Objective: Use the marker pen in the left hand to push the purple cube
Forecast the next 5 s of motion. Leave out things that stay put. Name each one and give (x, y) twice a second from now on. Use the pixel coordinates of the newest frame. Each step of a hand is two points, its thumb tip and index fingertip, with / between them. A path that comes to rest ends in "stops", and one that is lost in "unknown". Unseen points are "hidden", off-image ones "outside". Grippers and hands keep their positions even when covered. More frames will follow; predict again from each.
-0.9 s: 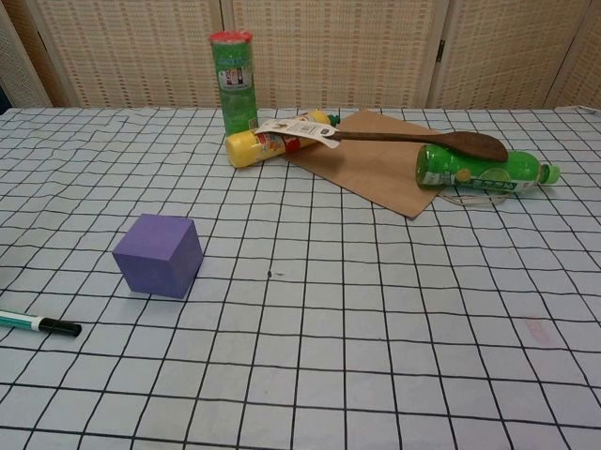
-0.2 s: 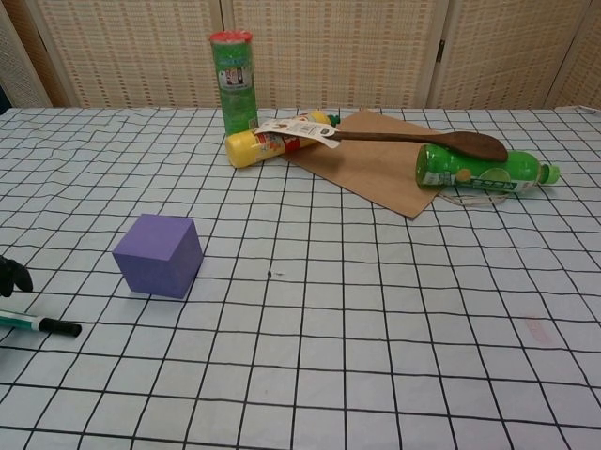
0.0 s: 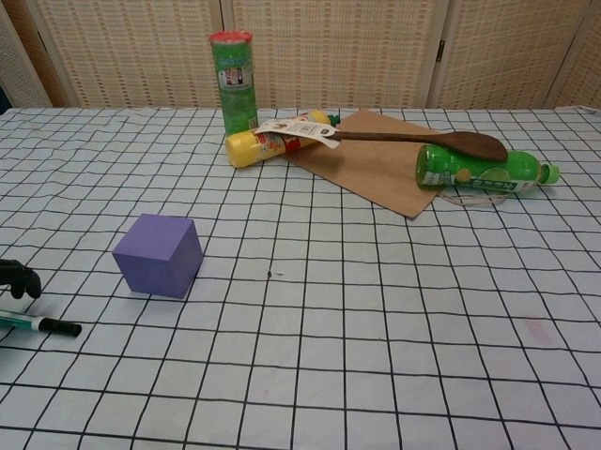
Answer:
purple cube: (160, 255) (160, 255) (160, 255) (160, 255) (160, 255) (185, 257) (236, 253) (273, 235) (292, 219) (328, 215) (354, 208)
green marker pen with black cap: (26, 322) (26, 323) (28, 314) (21, 259) (55, 247) (101, 247) (156, 247) (197, 232) (214, 211) (257, 209) (288, 204)
silver robot hand with black fingers: (0, 328)/(35, 295) (0, 330)/(20, 309) (1, 322)/(15, 304) (0, 269)/(9, 251) (36, 253)/(49, 238) (81, 251)/(94, 236) (135, 250)/(149, 235) (177, 235)/(189, 221) (197, 217)/(207, 202) (239, 213)/(248, 200) (268, 208)/(277, 195)

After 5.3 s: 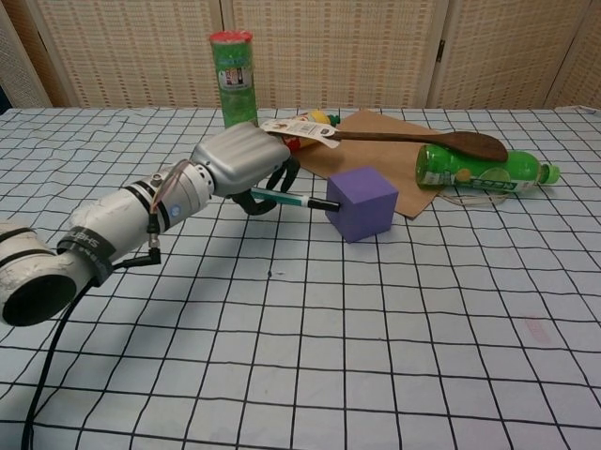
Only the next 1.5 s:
green marker pen with black cap: (295, 200) (311, 193) (200, 184) (75, 224)
silver robot hand with black fingers: (275, 202)/(284, 191) (289, 197)/(298, 185) (184, 190)/(193, 176) (61, 231)/(69, 217)

